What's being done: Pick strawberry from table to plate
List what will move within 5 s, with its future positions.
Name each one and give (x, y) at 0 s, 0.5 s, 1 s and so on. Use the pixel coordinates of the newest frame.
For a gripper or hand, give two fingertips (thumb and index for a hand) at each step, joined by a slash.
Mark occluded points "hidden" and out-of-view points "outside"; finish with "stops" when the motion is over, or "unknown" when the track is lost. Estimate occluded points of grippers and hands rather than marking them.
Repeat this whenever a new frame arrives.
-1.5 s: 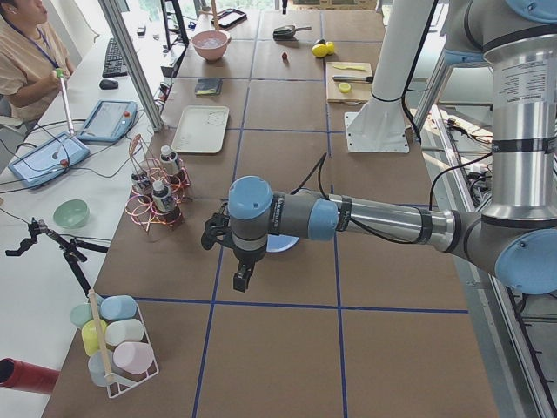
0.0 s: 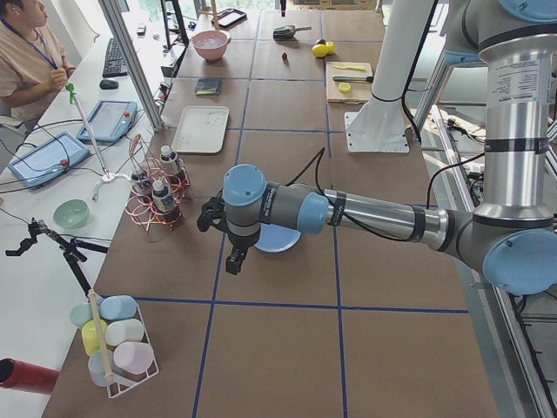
blue plate: (276, 236) (276, 236) (276, 236) (276, 234) (276, 231) (275, 216) (283, 168) (293, 117) (291, 120) (288, 124) (287, 125)
left gripper: (231, 273)/(237, 266) (242, 270)/(247, 263) (253, 267)/(257, 260) (257, 263)/(261, 257) (259, 259)/(261, 254) (259, 247)/(262, 243) (268, 194)/(271, 190) (280, 132)/(283, 129) (277, 134)/(280, 131) (274, 136)/(277, 133) (273, 137)/(276, 133)
right gripper: (282, 17)/(284, 15) (282, 18)/(284, 16) (283, 20)/(284, 18) (283, 20)/(285, 19) (283, 21)/(285, 19) (284, 21)/(285, 19) (284, 21)/(285, 20) (284, 22)/(285, 20) (284, 25)/(286, 23) (284, 28)/(286, 26) (284, 37)/(286, 35)
human hand on the left: (64, 73)/(68, 79) (64, 74)/(69, 80) (65, 75)/(69, 81) (67, 72)/(71, 78) (69, 69)/(74, 73) (71, 65)/(77, 68) stops
human hand on the right: (70, 69)/(72, 74) (103, 52)/(108, 54) (136, 36)/(143, 34) (126, 39)/(133, 37) (94, 51)/(101, 52) (74, 59)/(80, 63) stops

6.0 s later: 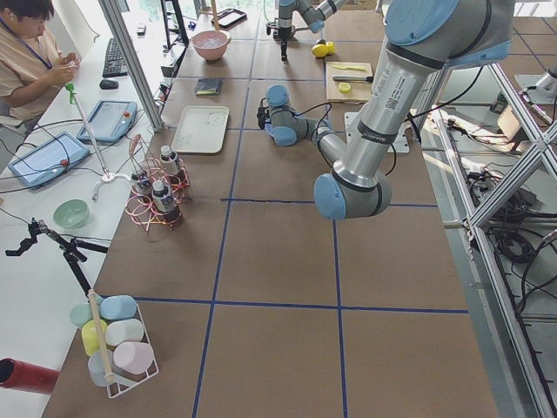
left gripper: (273, 136)/(277, 132) (273, 136)/(277, 132) (273, 136)/(277, 132) (274, 135)/(278, 132) (275, 139)/(279, 135) (274, 146)/(279, 143) (274, 148)/(279, 145) (274, 148)/(279, 145) (274, 148)/(279, 145) (266, 167)/(271, 163) (257, 189)/(261, 186)
right gripper: (284, 60)/(285, 57) (284, 59)/(285, 55) (284, 58)/(285, 54) (283, 63)/(284, 59) (283, 79)/(285, 76) (286, 103)/(287, 99) (286, 113)/(288, 110) (285, 119)/(287, 115) (285, 124)/(286, 121) (283, 102)/(284, 99) (280, 75)/(282, 71)
human hand on the left: (71, 66)/(77, 68) (63, 58)/(64, 58) (56, 49)/(51, 48) (67, 55)/(69, 57) (78, 63)/(86, 67) stops
human hand on the right: (72, 58)/(78, 62) (73, 59)/(78, 64) (74, 61)/(78, 67) (77, 58)/(82, 63) (80, 56)/(86, 60) (80, 57)/(87, 61) stops

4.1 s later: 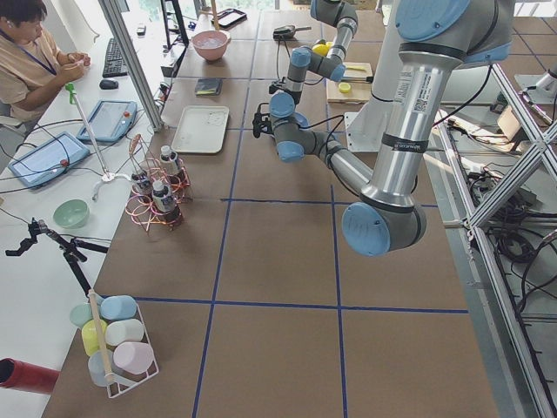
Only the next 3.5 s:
left gripper: (274, 148)/(279, 145) (265, 171)/(269, 167) (255, 193)/(259, 190) (247, 216)/(252, 212) (243, 238)/(248, 233) (238, 260)/(243, 254) (236, 274)/(241, 268) (235, 279)/(240, 272)
right gripper: (285, 125)/(286, 122) (282, 98)/(284, 94) (280, 70)/(282, 67) (279, 48)/(281, 44) (282, 33)/(284, 30) (284, 18)/(286, 16) (286, 11)/(288, 9) (287, 11)/(289, 10)

